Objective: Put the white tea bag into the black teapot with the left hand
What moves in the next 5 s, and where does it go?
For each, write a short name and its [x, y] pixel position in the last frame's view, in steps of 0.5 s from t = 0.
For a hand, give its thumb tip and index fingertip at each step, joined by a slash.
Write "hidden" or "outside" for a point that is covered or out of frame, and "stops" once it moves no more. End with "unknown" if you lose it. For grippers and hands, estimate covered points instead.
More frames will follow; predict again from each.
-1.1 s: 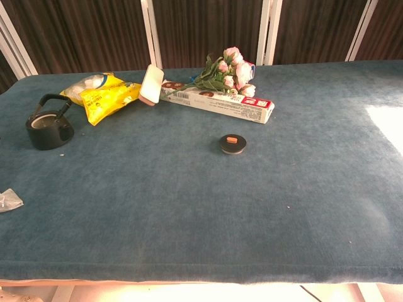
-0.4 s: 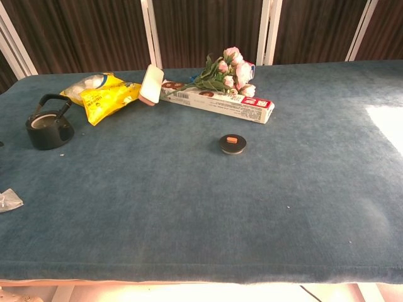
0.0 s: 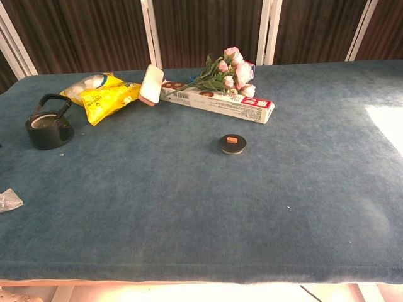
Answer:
white tea bag: [8, 201] [8, 201] [8, 201] [8, 201] [8, 201] [8, 200] [29, 167] [46, 128] [43, 107] [30, 120] [42, 119]
black five-fingered robot hand: outside outside outside outside outside [0, 140]/[1, 135] [0, 107]/[1, 104] [1, 72]/[3, 69] [2, 47]/[6, 45] [1, 58]/[4, 55] [5, 74]/[9, 71]

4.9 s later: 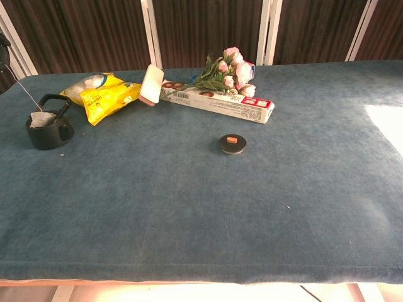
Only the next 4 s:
black five-fingered robot hand: [3, 67]/[8, 64] [11, 99]/[14, 98] [13, 145]/[31, 112] [14, 138]/[34, 103] [16, 135]/[31, 119] [22, 140]/[35, 121] [25, 145]/[37, 125] [23, 131]/[37, 114] [3, 118]/[24, 84]

